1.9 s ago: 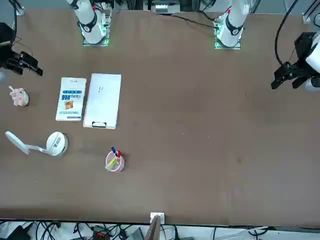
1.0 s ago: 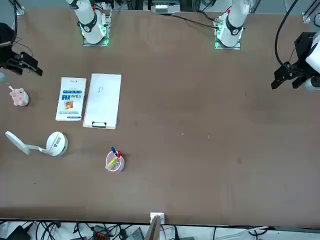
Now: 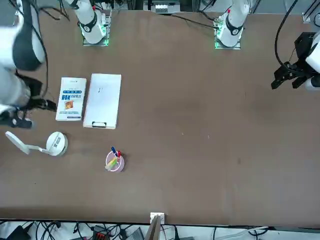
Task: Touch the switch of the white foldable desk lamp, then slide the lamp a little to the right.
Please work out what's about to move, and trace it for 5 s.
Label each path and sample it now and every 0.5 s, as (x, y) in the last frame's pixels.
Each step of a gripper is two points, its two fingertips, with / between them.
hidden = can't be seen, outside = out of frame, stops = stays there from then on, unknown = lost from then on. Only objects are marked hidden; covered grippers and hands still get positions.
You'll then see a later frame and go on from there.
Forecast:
left gripper: (55, 110)/(37, 108) (61, 123)/(45, 122) (67, 132)/(52, 131) (72, 138)/(57, 138) (75, 143)/(61, 143) (77, 145)/(63, 145) stops

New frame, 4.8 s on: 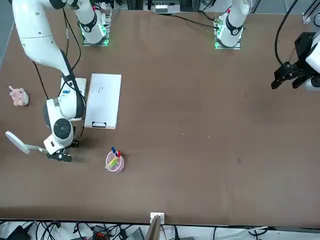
left gripper: (78, 145)/(65, 145) (78, 146)/(65, 146) (78, 147)/(66, 146) (78, 148)/(66, 146) (78, 149)/(66, 146) (78, 150)/(66, 146) (78, 151)/(66, 147) (78, 151)/(66, 147) (74, 151)/(60, 146) (74, 146)/(58, 142) (78, 143)/(62, 141)

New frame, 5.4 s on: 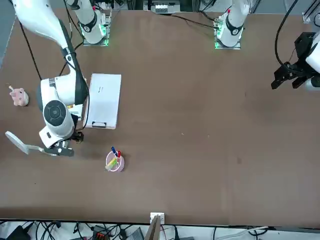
left gripper: (82, 140)/(66, 140) (81, 135)/(66, 139) (71, 131)/(57, 140) (64, 131)/(55, 142) (58, 130)/(52, 145) (52, 133)/(48, 149) (47, 138)/(43, 154) (42, 142)/(39, 157) (38, 143)/(37, 157) (37, 142)/(35, 156) (36, 144)/(34, 153)

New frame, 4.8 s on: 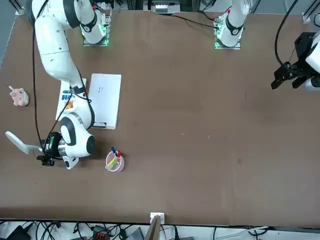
white foldable desk lamp: (38, 144) (36, 143) (35, 143) (34, 139) (32, 134) (29, 129) (28, 125) stops
left gripper: (37, 143)/(34, 155) (36, 145)/(34, 152) (35, 146)/(34, 150) (33, 142)/(32, 146) (31, 137)/(29, 141) (26, 131)/(24, 135) (24, 127)/(22, 130) (24, 124)/(22, 127) (23, 124)/(21, 127) (24, 122)/(19, 128) (26, 121)/(16, 130)

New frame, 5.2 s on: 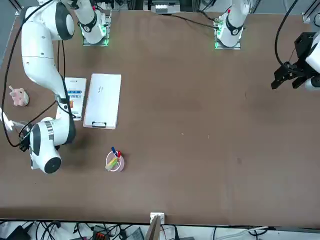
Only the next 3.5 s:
left gripper: (26, 121)/(15, 131) (32, 125)/(21, 136) (37, 130)/(27, 141) (42, 131)/(29, 142) (49, 123)/(31, 133) (56, 107)/(34, 114) (52, 95)/(30, 99) (55, 85)/(33, 87)

